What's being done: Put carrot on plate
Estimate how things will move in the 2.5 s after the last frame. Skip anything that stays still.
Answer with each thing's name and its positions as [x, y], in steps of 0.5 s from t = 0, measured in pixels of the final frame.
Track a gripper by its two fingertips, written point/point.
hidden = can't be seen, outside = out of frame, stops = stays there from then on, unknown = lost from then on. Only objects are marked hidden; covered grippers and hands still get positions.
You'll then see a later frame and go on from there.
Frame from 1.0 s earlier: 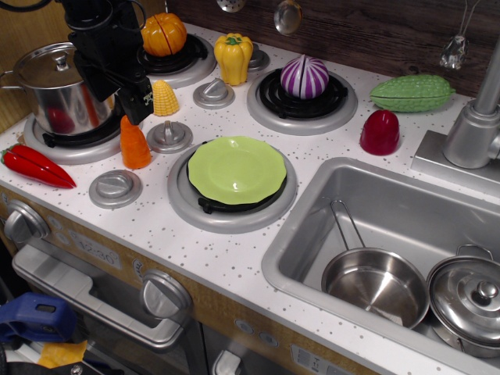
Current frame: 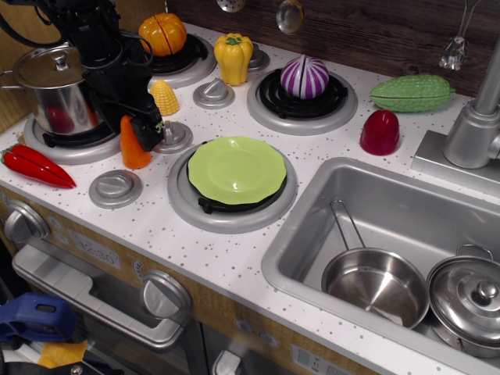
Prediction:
orange toy carrot: [134, 145] [141, 143] [164, 110] [219, 113] [237, 145] [243, 152]
black robot gripper: [116, 131]/[149, 149] [124, 139]/[147, 151] [149, 105]/[173, 118] [202, 110]/[229, 123] [220, 141]/[250, 153] [218, 145]/[259, 159]

